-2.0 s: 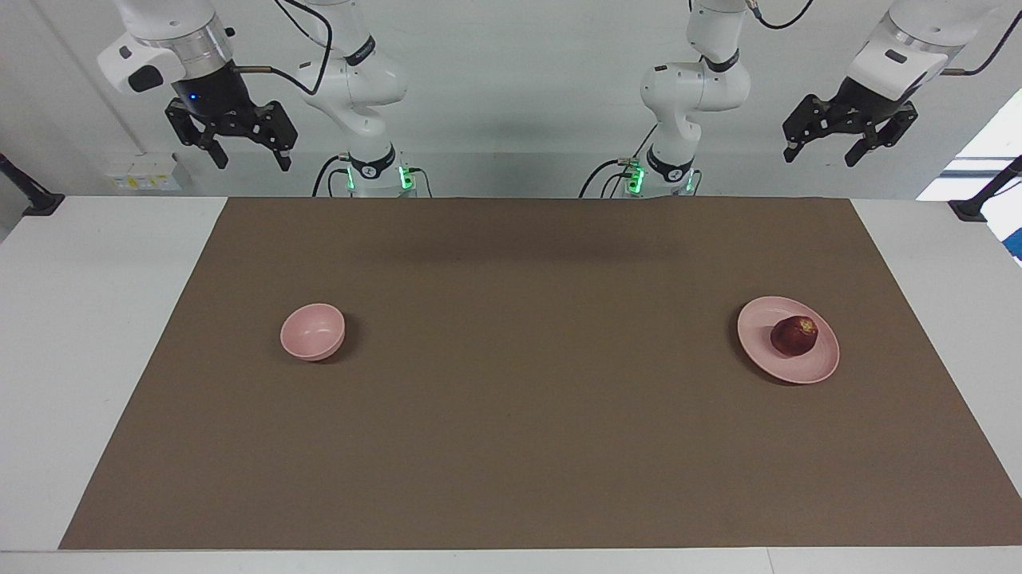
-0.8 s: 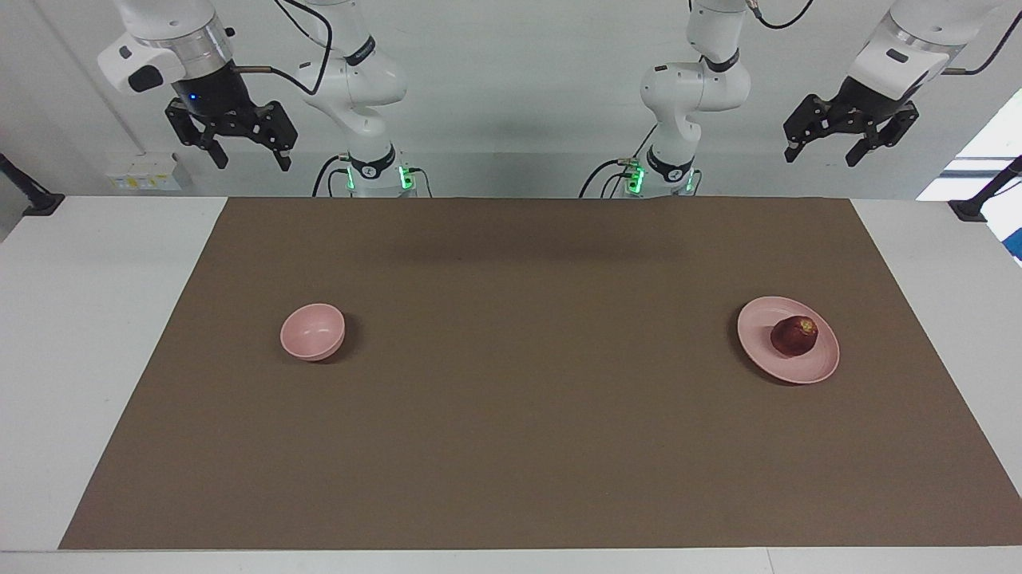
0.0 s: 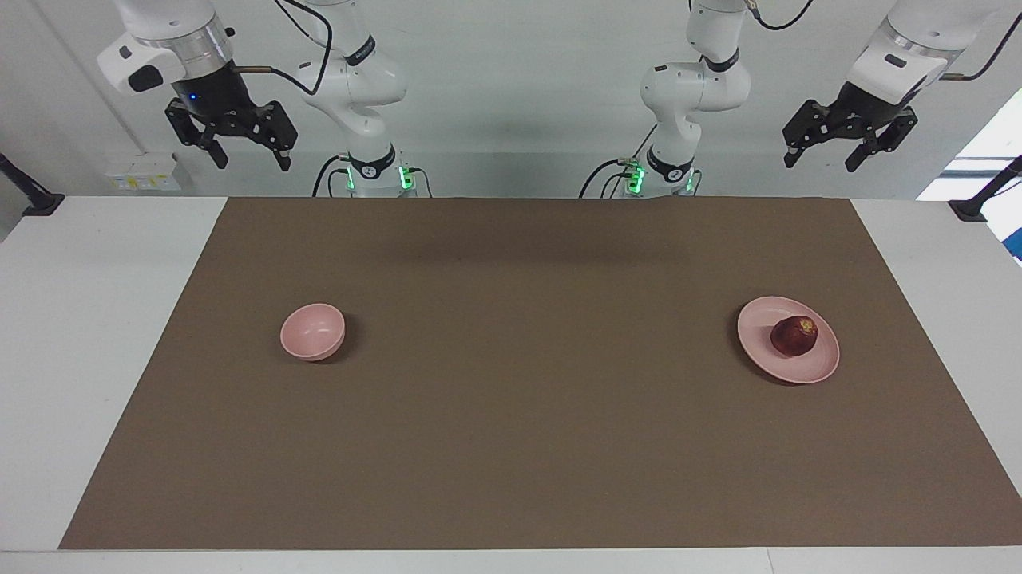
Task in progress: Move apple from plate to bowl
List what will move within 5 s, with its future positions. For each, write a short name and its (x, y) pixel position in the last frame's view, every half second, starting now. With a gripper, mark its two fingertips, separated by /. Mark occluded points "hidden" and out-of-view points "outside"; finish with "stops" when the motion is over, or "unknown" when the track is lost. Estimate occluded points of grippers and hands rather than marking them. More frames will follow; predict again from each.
dark red apple: (794, 335) (794, 335) (794, 335) (794, 335) (794, 335) (793, 335) (791, 333) (776, 306) (705, 286) (667, 276) (616, 263)
robot's left gripper: (789, 168)/(847, 172) (794, 206)/(849, 212) (796, 259)/(847, 266) (786, 317)/(833, 322) (780, 328)/(824, 334) (783, 330)/(814, 335) (782, 324)/(814, 329) (755, 282)/(784, 290) (707, 276)/(729, 287) (666, 262)/(682, 277) (624, 249)/(637, 266)
robot's right gripper: (226, 164)/(285, 166) (226, 164)/(285, 166) (226, 164)/(285, 166) (226, 164)/(285, 166) (226, 164)/(285, 166) (226, 164)/(285, 166) (222, 161)/(281, 164) (245, 175)/(299, 177) (306, 201)/(344, 209) (378, 228)/(402, 247) (453, 232)/(472, 258)

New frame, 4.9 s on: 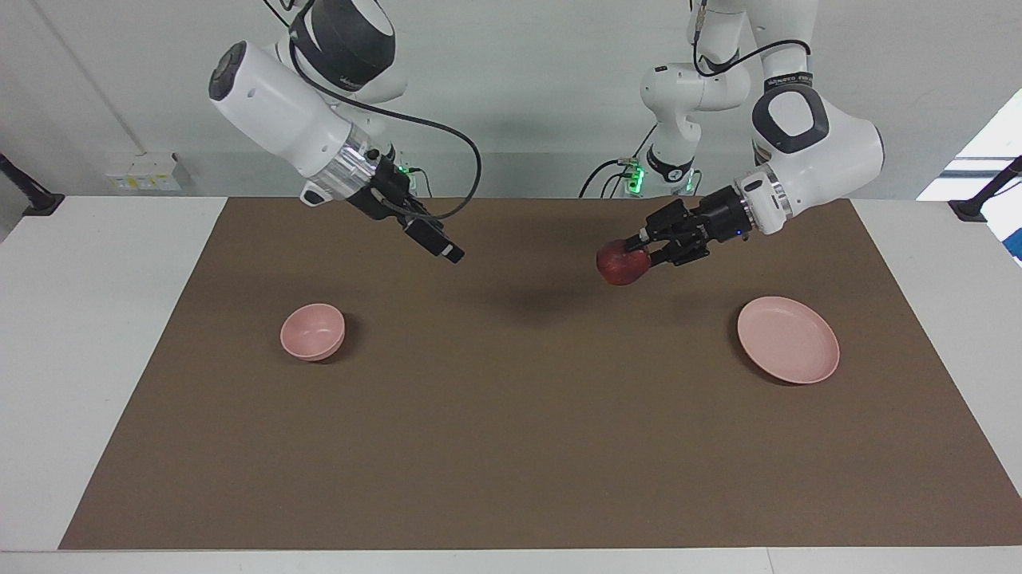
dark red apple: (623, 262) (590, 268) (558, 269) (554, 267) (548, 263) (546, 263) (546, 263) (511, 272) (387, 301) (321, 318) (309, 328)
robot's left gripper: (630, 249)/(643, 265) (585, 252)/(600, 269) (559, 253)/(575, 270) (553, 248)/(568, 265) (545, 245)/(561, 262) (544, 245)/(560, 262) (549, 239)/(569, 261) (561, 245)/(578, 264) (597, 263)/(626, 279) (671, 272)/(716, 278) (742, 260)/(796, 263)
robot's right gripper: (437, 231)/(456, 256) (506, 240)/(524, 269) (526, 244)/(542, 274) (529, 253)/(545, 284) (539, 252)/(555, 281) (539, 256)/(553, 280) (531, 260)/(545, 285) (482, 273)/(500, 293) (370, 302)/(402, 312) (302, 318)/(337, 323) (293, 331)/(327, 337)

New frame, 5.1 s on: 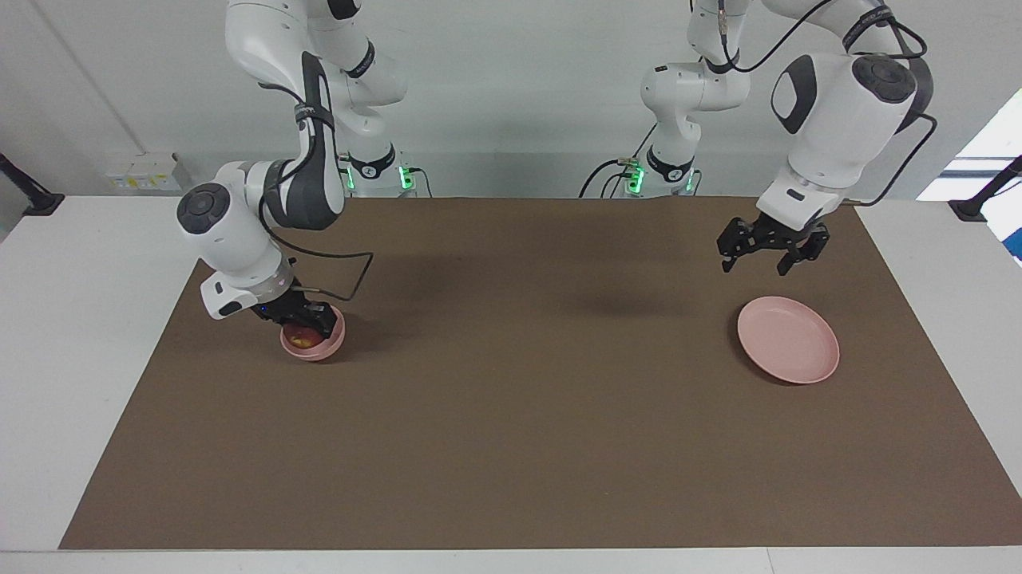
robot's left gripper: (752, 248)/(808, 250) (781, 197)/(840, 200) stops
robot's right gripper: (294, 332)/(328, 338) (297, 336)/(331, 342) (298, 340)/(331, 346) (301, 335)/(334, 341) (302, 333)/(336, 340) (285, 332)/(326, 340) (265, 305)/(313, 311) (252, 248)/(306, 255) (225, 183)/(284, 189) (224, 176)/(283, 178) (212, 174)/(271, 176)

